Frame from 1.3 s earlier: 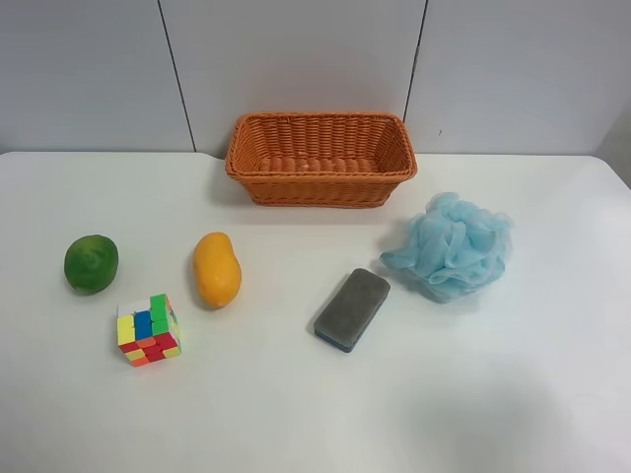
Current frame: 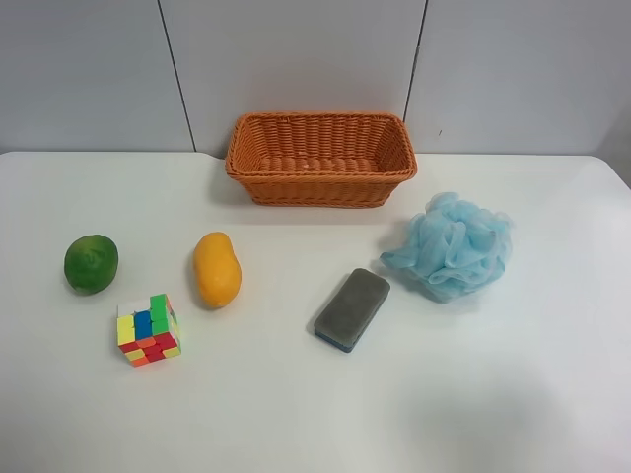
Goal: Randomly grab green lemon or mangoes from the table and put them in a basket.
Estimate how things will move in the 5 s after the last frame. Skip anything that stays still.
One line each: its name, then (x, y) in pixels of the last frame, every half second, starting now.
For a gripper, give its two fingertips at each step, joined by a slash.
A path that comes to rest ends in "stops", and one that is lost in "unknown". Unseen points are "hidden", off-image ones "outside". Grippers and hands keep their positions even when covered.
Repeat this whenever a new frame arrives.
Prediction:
yellow mango: (217, 270) (217, 270) (217, 270) (217, 269) (218, 262) (219, 255) (229, 197) (253, 63) (288, 106) (293, 149) (293, 162)
black robot gripper: outside outside outside (184, 274)/(257, 270) (188, 267)/(253, 264) (193, 260)/(249, 258) (207, 201)/(256, 199) (235, 63)/(279, 63) (310, 116)/(278, 106) (313, 136)/(275, 119) (311, 134)/(273, 112)

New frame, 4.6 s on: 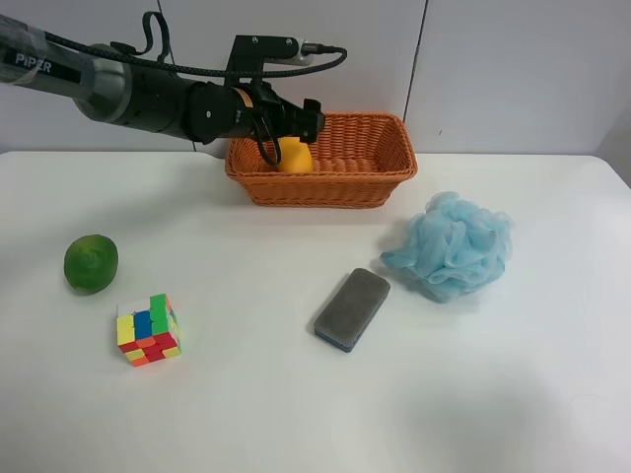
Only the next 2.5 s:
black robot gripper: (314, 138)/(274, 118) (306, 131)/(268, 109) (185, 117)/(136, 88) outside outside outside

